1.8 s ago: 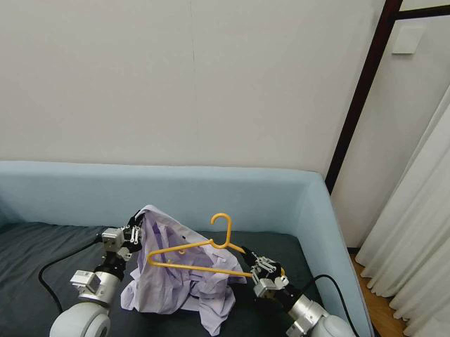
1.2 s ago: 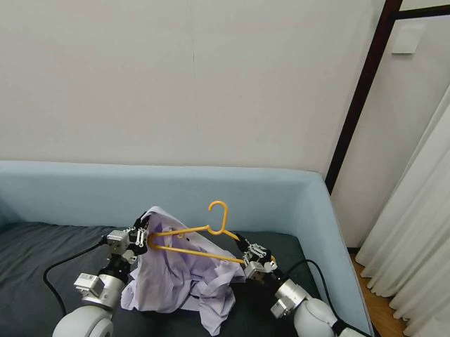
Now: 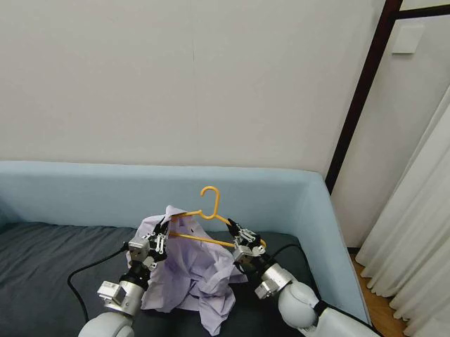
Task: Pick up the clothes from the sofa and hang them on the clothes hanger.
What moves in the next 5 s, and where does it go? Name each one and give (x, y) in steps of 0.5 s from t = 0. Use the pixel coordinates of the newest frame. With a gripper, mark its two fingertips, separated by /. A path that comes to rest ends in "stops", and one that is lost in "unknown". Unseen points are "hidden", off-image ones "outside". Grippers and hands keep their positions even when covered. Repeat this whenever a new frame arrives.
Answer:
lavender shirt: (188, 268) (179, 258) (179, 249) (180, 244) (180, 247) (179, 252) (177, 253) (180, 252) stops
orange plastic hanger: (207, 223) (198, 212) (203, 201) (207, 194) (207, 197) (197, 202) (194, 203) (200, 200) (203, 198) (204, 197) (201, 193)
robot's left gripper: (166, 219)/(166, 219) (184, 231)/(184, 231) (194, 224)/(194, 224) (161, 223)/(174, 226) (128, 185)/(153, 204) (142, 180)/(152, 205) (172, 182)/(173, 206) (181, 197)/(178, 213) (182, 202)/(181, 206) (182, 204)/(182, 205) (181, 198)/(180, 199)
robot's right gripper: (229, 221)/(228, 223) (222, 211)/(221, 212) (225, 200)/(224, 201) (230, 194)/(229, 195) (228, 196)/(227, 197) (219, 198)/(218, 199) (216, 199)/(215, 200) (221, 196)/(221, 197) (225, 194)/(224, 195) (228, 189)/(224, 193) (224, 209)/(205, 222)

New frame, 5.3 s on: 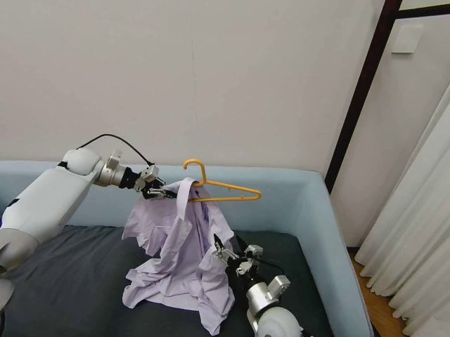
lavender shirt: (181, 251) (180, 251) (177, 251) (180, 249) (186, 245) (194, 240) (203, 234) (211, 232) (222, 234) (230, 231) (231, 214)
orange plastic hanger: (201, 189) (198, 189) (194, 190) (194, 187) (196, 181) (200, 177) (206, 174) (215, 174) (224, 174) (228, 169) (223, 152)
robot's left gripper: (180, 195)/(180, 195) (176, 195)/(176, 196) (171, 196)/(170, 197) (170, 196)/(170, 197) (171, 193)/(171, 193) (178, 185)/(178, 186) (184, 182)/(184, 183) (187, 181)/(187, 181) (205, 184)/(205, 185) (206, 177)/(206, 177) (203, 175)/(203, 175)
robot's right gripper: (237, 238)/(217, 235) (235, 255)/(225, 237) (227, 248)/(218, 235) (222, 237)/(220, 234) (227, 230)/(227, 230) (266, 180)/(265, 180) (267, 161)/(267, 161) (240, 161)/(240, 161) (229, 198)/(229, 198) (229, 212)/(229, 212) (229, 215)/(227, 219)

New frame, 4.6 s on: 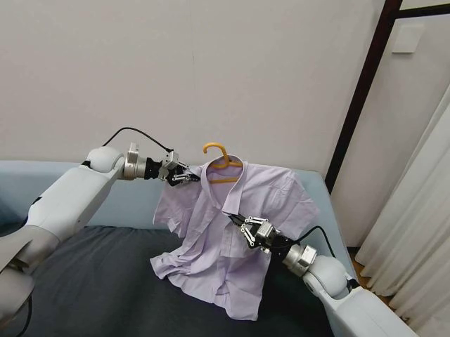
lavender shirt: (230, 230) (231, 210) (233, 195) (235, 207) (253, 224) (262, 231) (263, 231) (263, 228) (266, 208) (278, 195) (301, 181)
orange plastic hanger: (227, 168) (222, 147) (219, 135) (226, 157) (250, 182) (261, 190) (264, 190) (266, 184) (270, 160) (283, 129) (314, 106)
robot's left gripper: (205, 176)/(205, 177) (202, 170)/(202, 170) (195, 138)/(195, 139) (201, 164)/(201, 165) (227, 185)/(227, 186) (238, 191)/(238, 192) (238, 190)/(237, 191) (242, 181)/(241, 186) (209, 129)/(212, 149) (184, 155)/(199, 171) (187, 187)/(206, 199)
robot's right gripper: (229, 213)/(228, 213) (228, 234)/(225, 245) (281, 149)/(265, 171) (301, 150)/(279, 173) (302, 187)/(290, 212) (304, 200)/(298, 217) (301, 206)/(300, 208) (301, 206)/(301, 208) (305, 188)/(304, 189) (312, 156)/(310, 156) (325, 148)/(323, 148)

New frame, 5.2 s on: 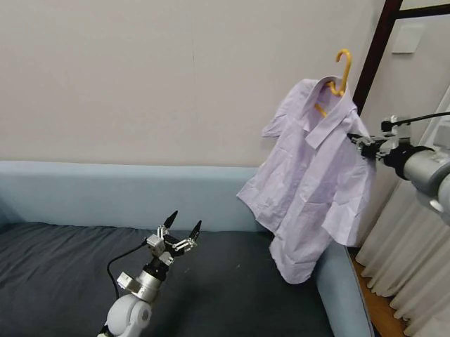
lavender shirt: (313, 174) (352, 162) (374, 157) (382, 139) (385, 129) (380, 123) (374, 126) (371, 129) (369, 132) (368, 135) (367, 135)
orange plastic hanger: (330, 98) (389, 77) (422, 73) (422, 59) (418, 45) (413, 36) (406, 39) (403, 44) stops
robot's left gripper: (180, 200)/(201, 210) (178, 225)/(200, 234) (178, 229)/(200, 238) (175, 233)/(198, 242) (172, 231)/(195, 240) (172, 230)/(195, 239) (171, 229)/(195, 238) (172, 229)/(195, 238) (166, 229)/(191, 238) (164, 237)/(194, 239) (166, 255)/(198, 256)
robot's right gripper: (338, 140)/(336, 140) (411, 111)/(407, 111) (432, 120)/(429, 120) (421, 98)/(418, 98) (423, 80)/(420, 80) (416, 70)/(413, 70) (404, 77)/(402, 77) (388, 72)/(381, 71) (397, 77)/(369, 77) (375, 190)/(342, 191) (344, 250)/(312, 248)

